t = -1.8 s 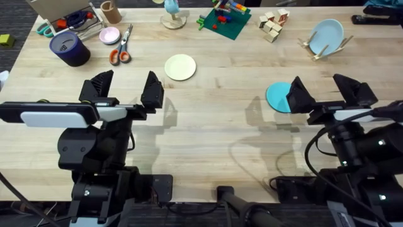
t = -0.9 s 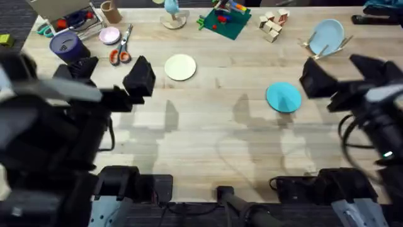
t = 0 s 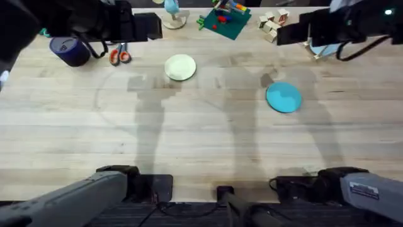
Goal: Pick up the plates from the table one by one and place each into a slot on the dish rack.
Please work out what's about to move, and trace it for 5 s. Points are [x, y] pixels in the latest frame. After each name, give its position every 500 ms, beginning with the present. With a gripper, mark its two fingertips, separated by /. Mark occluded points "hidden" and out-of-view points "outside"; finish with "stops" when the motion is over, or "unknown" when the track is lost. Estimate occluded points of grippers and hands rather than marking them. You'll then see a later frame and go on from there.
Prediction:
robot's left gripper: [115, 36]/[150, 33] [138, 38]/[138, 38] [146, 37]/[146, 37] [166, 53]/[166, 53] [170, 61]/[170, 61] [173, 64]/[173, 64] stops
robot's right gripper: [282, 39]/[315, 33] [280, 39]/[312, 33] [280, 39]/[312, 33] [280, 39]/[312, 33] [280, 39]/[312, 33] [280, 39]/[312, 33] [280, 39]/[312, 33] [252, 36]/[282, 33] [209, 35]/[232, 38] [189, 47]/[211, 52] [185, 53]/[202, 60]

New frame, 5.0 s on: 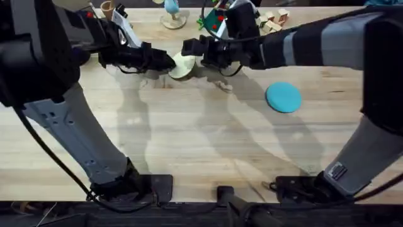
cream plate: [181, 64] [181, 64] [186, 64] [227, 51] [283, 52] [313, 42] [368, 12] [381, 4] [380, 2] [375, 1] [363, 9]
robot's left gripper: [174, 63]/[174, 63] [174, 63]/[174, 63] [173, 66]/[173, 66] [158, 42]/[158, 42] [172, 60]/[172, 60] [159, 58]/[190, 70] stops
robot's right gripper: [185, 53]/[202, 60] [186, 64]/[187, 65] [188, 64]/[188, 64] [232, 49]/[232, 49] [291, 53]/[291, 53] [317, 42]/[318, 42] [381, 1]/[382, 1] outside outside outside [370, 7]/[370, 7]

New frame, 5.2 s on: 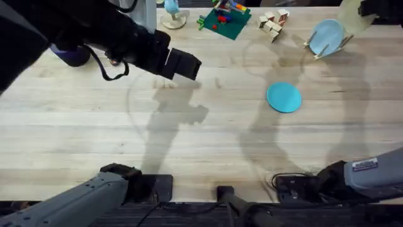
cream plate: [357, 13] [350, 16] [341, 26] [339, 27] [333, 33] stops
robot's left gripper: [158, 58]/[190, 69] [158, 58]/[190, 69] [158, 58]/[190, 69] [158, 58]/[190, 69] [158, 58]/[190, 69] [158, 58]/[190, 69] [161, 40]/[193, 51] [162, 30]/[195, 42] [217, 29]/[217, 29] [276, 46]/[276, 46] [288, 76]/[288, 76]
robot's right gripper: [364, 9]/[364, 9] [357, 13]/[357, 13] [347, 23]/[347, 23] [347, 23]/[347, 23] [345, 23]/[349, 22] [359, 10]/[372, 6] [368, 29]/outside [397, 64]/outside [394, 63]/outside stops

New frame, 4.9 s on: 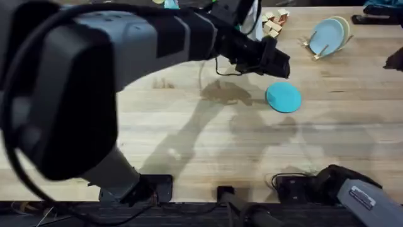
robot's left gripper: [287, 73]/[287, 73] [285, 82]/[285, 82] [280, 89]/[280, 89] stops
robot's right gripper: [394, 63]/outside [394, 63]/outside [394, 63]/outside [394, 63]/outside [394, 63]/outside [394, 63]/outside [364, 79]/outside [319, 91]/[349, 100] [299, 92]/[321, 102] [292, 89]/[309, 100] [292, 93]/[298, 98]

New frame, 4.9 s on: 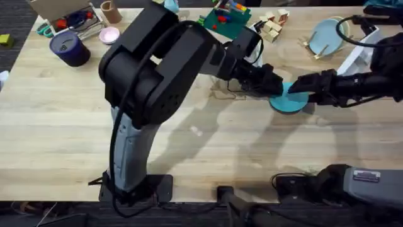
teal plate: [288, 97] [287, 96] [294, 94] [327, 72] [375, 30] [401, 12] hidden [372, 0] [370, 0] [366, 3] [362, 7]
robot's left gripper: [280, 92]/[280, 92] [279, 91]/[279, 91] [274, 93]/[274, 93] [249, 74]/[249, 74] [237, 53]/[237, 53] [224, 30]/[250, 56] stops
robot's right gripper: [291, 92]/[299, 98] [295, 94]/[295, 94] [296, 100]/[296, 100] [333, 73]/[333, 73] [389, 25]/[389, 25] outside outside outside outside outside [370, 1]/[370, 1]

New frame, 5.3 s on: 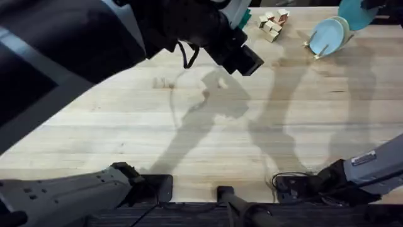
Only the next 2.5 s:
teal plate: [358, 10] [350, 18] [346, 22] [343, 26] [340, 31] [339, 32]
robot's right gripper: [366, 3]/[366, 3] [355, 14]/[355, 14] [350, 19]/[350, 19] [349, 19]/[352, 18] [349, 19]/[352, 18] outside

